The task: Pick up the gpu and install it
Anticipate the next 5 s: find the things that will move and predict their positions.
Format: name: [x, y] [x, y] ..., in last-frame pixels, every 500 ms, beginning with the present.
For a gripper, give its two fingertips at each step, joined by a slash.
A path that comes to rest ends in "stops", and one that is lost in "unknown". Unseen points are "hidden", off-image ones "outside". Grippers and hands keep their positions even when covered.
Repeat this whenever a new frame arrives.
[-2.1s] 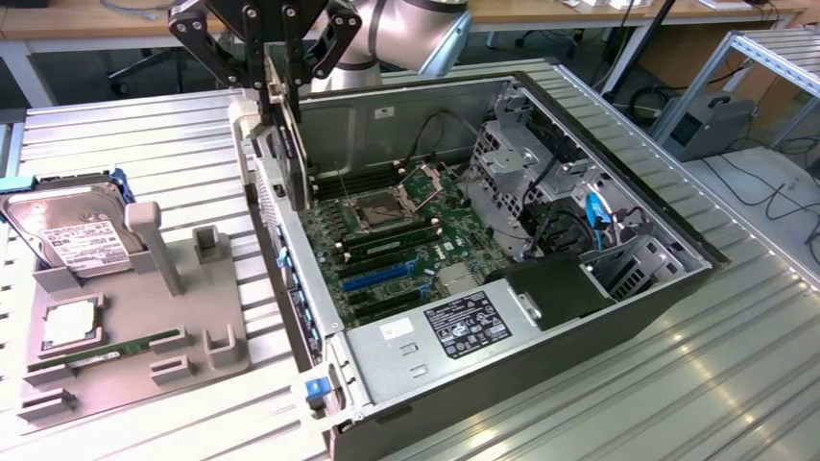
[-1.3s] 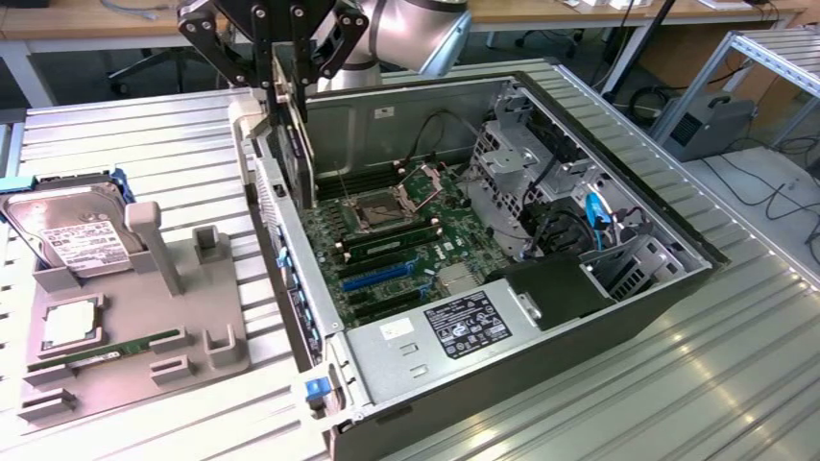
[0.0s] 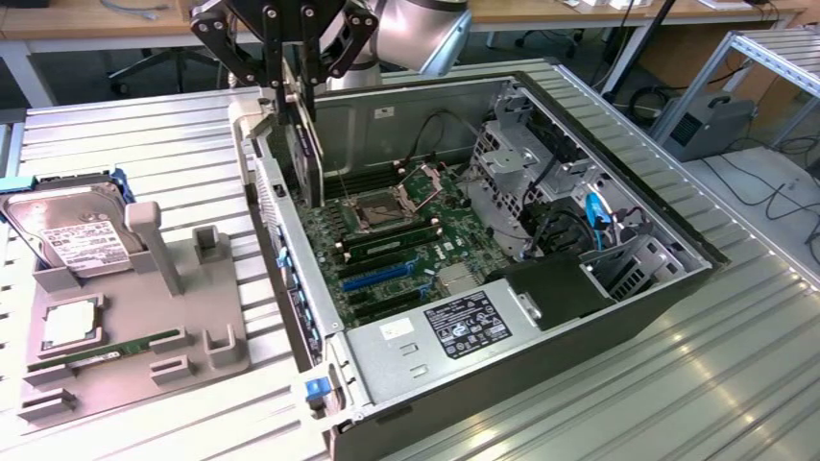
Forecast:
graphics card: [305, 142] [308, 143] [311, 144] [315, 144] [319, 144] [322, 145] [325, 145] [328, 145] [331, 145] [334, 145] [338, 145]
gripper: [307, 115]/[286, 117] [309, 115]/[289, 117] [313, 115]/[293, 117] [317, 115]/[298, 117] [320, 115]/[301, 117] [323, 116]/[304, 118] [326, 116]/[307, 118] [329, 117]/[309, 119] [332, 117]/[312, 119] stops

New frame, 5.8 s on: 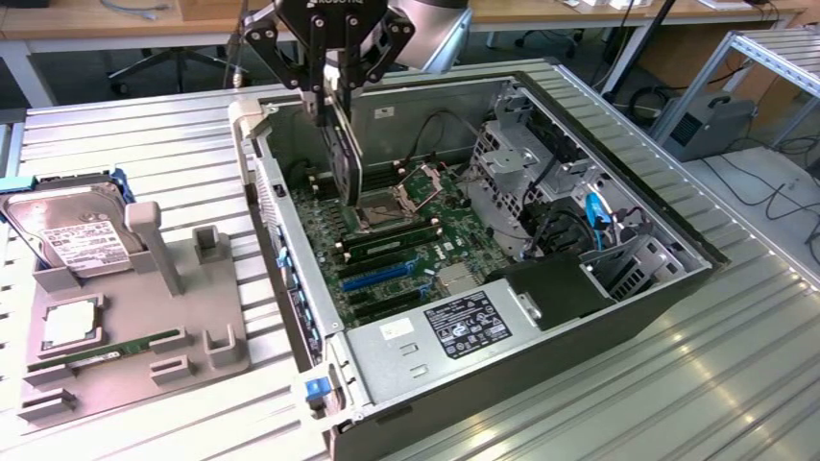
graphics card: [343, 146] [346, 146] [348, 146] [351, 146] [354, 147] [356, 147] [359, 147] [361, 148] [364, 149] stops
gripper: [342, 118]/[323, 120] [344, 118]/[326, 120] [347, 118]/[328, 120] [349, 118]/[331, 120] [352, 118]/[334, 120] [354, 118]/[336, 120] [357, 118]/[339, 120] [359, 118]/[341, 121] [362, 119]/[344, 121] stops

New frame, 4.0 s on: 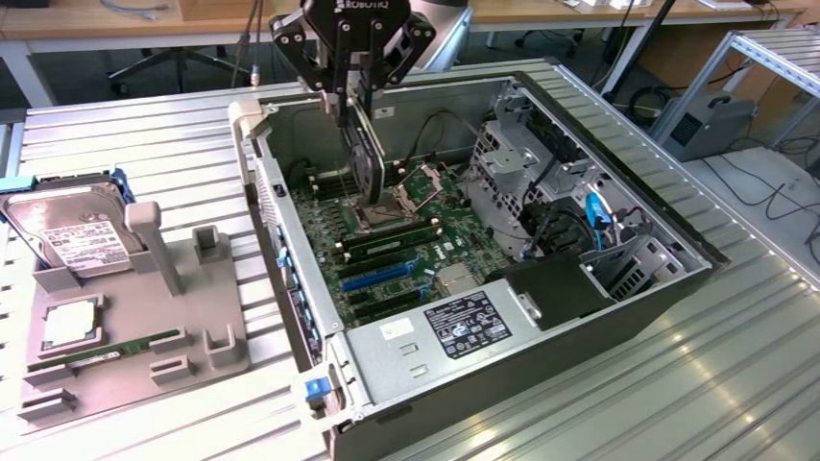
graphics card: [364, 149] [366, 149] [368, 149] [371, 150] [374, 151] [376, 152] [377, 153] stops
gripper: [362, 119]/[344, 121] [364, 119]/[346, 121] [366, 119]/[348, 121] [369, 120]/[351, 122] [371, 121]/[353, 123] [372, 122]/[355, 124] [374, 123]/[356, 125] stops

